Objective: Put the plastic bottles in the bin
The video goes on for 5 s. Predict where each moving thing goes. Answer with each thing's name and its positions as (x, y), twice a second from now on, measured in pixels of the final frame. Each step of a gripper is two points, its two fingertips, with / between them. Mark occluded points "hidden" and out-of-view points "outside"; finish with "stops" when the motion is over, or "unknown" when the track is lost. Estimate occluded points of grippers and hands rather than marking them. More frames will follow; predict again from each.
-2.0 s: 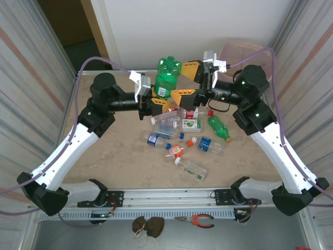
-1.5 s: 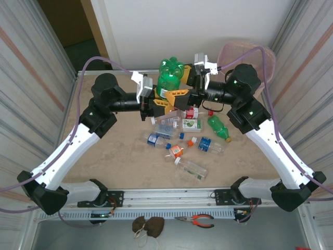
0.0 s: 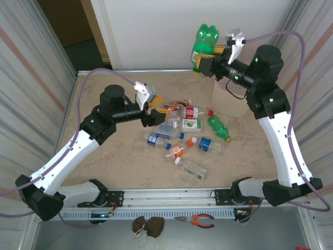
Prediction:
green soda bottle with yellow cap: (204, 48) (236, 51) (252, 60) hidden hidden hidden (242, 78) hidden (242, 78) stops
robot's left gripper: (163, 101)/(170, 112) (159, 109)/(166, 119) (159, 110)/(166, 119) (151, 109)/(159, 118) (151, 112)/(158, 121) (149, 112)/(157, 121) (140, 115)/(150, 119) (128, 122)/(140, 119) (131, 138)/(141, 130) (140, 142)/(148, 131) (144, 143)/(150, 132)
robot's right gripper: (198, 55)/(207, 49) (231, 51)/(241, 52) (250, 59)/(260, 61) (246, 77)/(257, 79) (242, 84)/(252, 85) (236, 87)/(251, 88) (242, 74)/(259, 76) (241, 71)/(259, 73) (239, 80)/(258, 83) (247, 79)/(266, 83) (249, 79)/(268, 83)

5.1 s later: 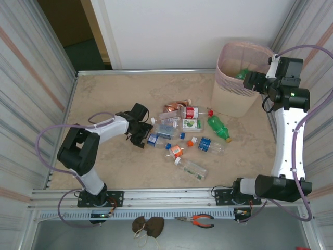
small clear bottle with blue label and blue cap: (156, 141) (156, 142) (149, 135) (142, 128) (143, 119) (156, 105) (158, 105) (158, 105) (158, 105) (160, 101) (199, 63)
robot's left gripper: (146, 144)/(151, 133) (146, 145)/(150, 136) (144, 145)/(147, 136) (133, 134)/(138, 125) (127, 107)/(135, 104) (153, 93)/(158, 100) (161, 95)/(162, 108) (162, 95)/(162, 108) (161, 95)/(162, 108) (157, 89)/(161, 107) (149, 89)/(157, 106)
robot's right gripper: (250, 79)/(269, 83) (250, 79)/(269, 83) (252, 78)/(271, 82) (240, 81)/(256, 83) (205, 91)/(217, 84) (181, 104)/(188, 90) (165, 123)/(166, 103) (159, 122)/(160, 107) (159, 122)/(160, 110) (160, 116)/(163, 105) (192, 76)/(200, 71)

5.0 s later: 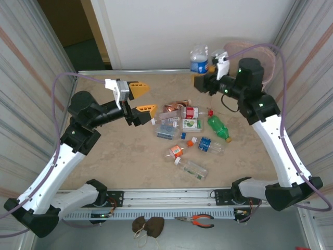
small clear bottle with blue label and blue cap: (199, 63) (241, 40) (245, 48) hidden hidden hidden (227, 74) stops
robot's left gripper: (149, 89)/(157, 107) (150, 89)/(158, 107) (152, 90)/(159, 107) (152, 91)/(159, 107) (152, 92)/(159, 108) (152, 91)/(160, 107) (153, 91)/(160, 106) (154, 93)/(161, 107) (154, 95)/(161, 108) (152, 96)/(160, 109) (150, 95)/(159, 108)
robot's right gripper: (193, 76)/(201, 70) (232, 49)/(240, 50) (237, 52)/(245, 56) (225, 69)/(230, 75) (217, 76)/(225, 83) (220, 72)/(231, 81) (228, 66)/(240, 74) (230, 73)/(246, 78) (216, 103)/(231, 103) (194, 139)/(206, 131) (183, 163)/(195, 153)

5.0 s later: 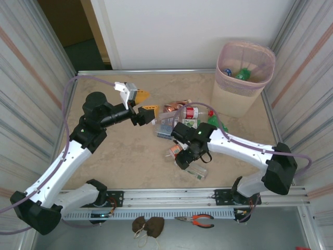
clear bottle with white cap and pale green label: (191, 169) (191, 169) (191, 170) (195, 171) (198, 162) (206, 129) (224, 92) (242, 63) (250, 57) (246, 66) (242, 73)
robot's left gripper: (150, 95)/(159, 108) (144, 94)/(153, 105) (142, 97)/(153, 107) (143, 98)/(153, 108) (142, 99)/(152, 109) (145, 98)/(154, 107) stops
robot's right gripper: (183, 163)/(195, 152) (188, 173)/(201, 165) (189, 173)/(199, 169) (190, 174)/(198, 171) (192, 167)/(199, 165) (204, 133)/(210, 133) (219, 96)/(225, 97) (238, 68)/(245, 70) (248, 58)/(254, 61) (244, 68)/(249, 71) (238, 77)/(243, 80)

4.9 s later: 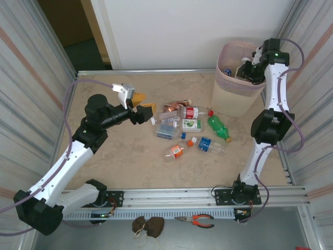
clear bottle with orange label and orange cap: (178, 151) (178, 151) (178, 151) (178, 151) (178, 151) (178, 151) (178, 151) (179, 151) (180, 148) (183, 142) (181, 111)
robot's left gripper: (146, 97)/(156, 106) (145, 97)/(155, 106) (145, 98)/(155, 107) (148, 104)/(157, 111) (161, 119)/(170, 127) (167, 139)/(176, 149) (164, 150)/(173, 160) (165, 153)/(172, 163) (165, 153)/(172, 161) (170, 144)/(177, 152) (174, 118)/(181, 126)
robot's right gripper: (239, 76)/(244, 78) (236, 78)/(242, 81) (240, 79)/(250, 83) (245, 73)/(258, 77) (250, 71)/(264, 75) (250, 78)/(263, 82) (248, 80)/(261, 85) (248, 80)/(261, 85) (248, 80)/(261, 85) (242, 80)/(254, 83) (227, 81)/(239, 81)

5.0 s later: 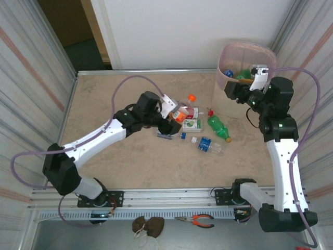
clear bottle with orange label and orange cap: (181, 111) (178, 101) (177, 102) (177, 104) (176, 104) (201, 82) (232, 55) (255, 50) (260, 61) (257, 71) (254, 79)
robot's left gripper: (174, 119)/(181, 127) (178, 106)/(182, 116) (182, 107)/(182, 119) (182, 107)/(181, 121) (182, 107)/(181, 121) (172, 99)/(176, 118) (164, 101)/(170, 120) (164, 103)/(170, 121) (165, 107)/(171, 124) stops
robot's right gripper: (228, 81)/(239, 81) (205, 91)/(216, 82) (184, 107)/(190, 89) (174, 114)/(176, 98) (173, 112)/(175, 99) (173, 101)/(176, 90) (211, 55)/(220, 51) (253, 53)/(262, 55) (255, 66)/(265, 69) (253, 76)/(263, 78) (249, 78)/(263, 82)

